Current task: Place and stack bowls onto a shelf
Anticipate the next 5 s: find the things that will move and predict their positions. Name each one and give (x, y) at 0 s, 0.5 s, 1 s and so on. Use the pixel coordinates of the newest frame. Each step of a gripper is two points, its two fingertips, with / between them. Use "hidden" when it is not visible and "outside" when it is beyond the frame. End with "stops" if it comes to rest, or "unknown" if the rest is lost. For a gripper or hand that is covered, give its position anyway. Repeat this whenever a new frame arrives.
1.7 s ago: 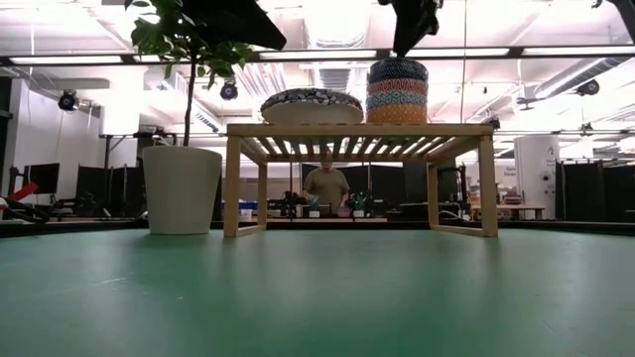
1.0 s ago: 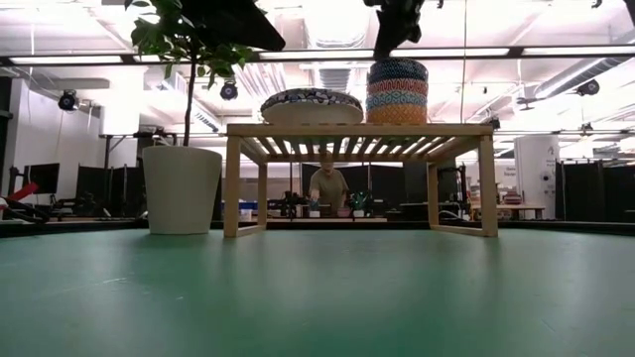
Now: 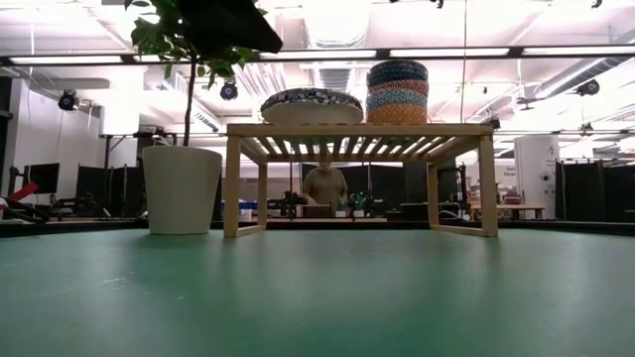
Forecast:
shallow white bowl with patterned rim: hidden hidden hidden hidden hidden hidden (30, 169) (192, 83) (320, 22) (315, 56) (311, 89)
robot's left gripper: (279, 45)/(279, 45) (135, 48)/(135, 48) outside outside outside outside outside outside (297, 4)/(297, 4) (285, 63)/(285, 63) (294, 66)/(295, 68)
robot's right gripper: outside outside (424, 18)/(424, 18) (424, 17)/(423, 17) (424, 17)/(424, 17) (424, 17)/(424, 17) (435, 36)/(435, 37) (445, 33)/(444, 33) (454, 19)/(454, 19) (457, 24)/(456, 25) (458, 27)/(457, 28)

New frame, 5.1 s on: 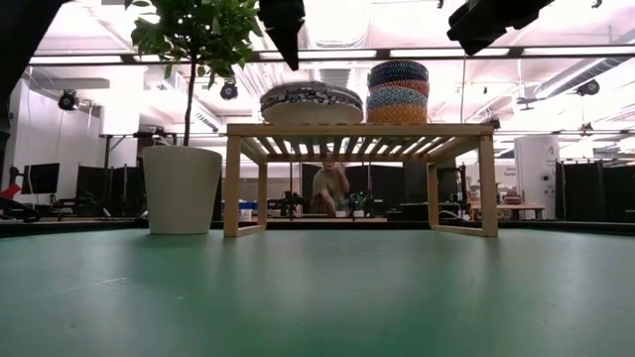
robot's left gripper: (295, 66)/(295, 68) (291, 61)/(292, 62) (278, 55)/(276, 49) (227, 45)/(222, 32) (181, 49)/(177, 43) (159, 72)/(157, 68) (151, 82)/(148, 79) (145, 78)/(143, 75) (146, 84)/(143, 81) (149, 87)/(147, 84) (150, 90)/(148, 87)
robot's right gripper: (458, 27)/(457, 28) (459, 40)/(459, 40) (479, 47)/(479, 48) (504, 43)/(504, 43) (519, 31)/(519, 32) (532, 36)/(532, 36) (531, 37)/(531, 38) (522, 37)/(521, 37) (519, 57)/(519, 57) (519, 84)/(518, 84) (517, 90)/(516, 90)

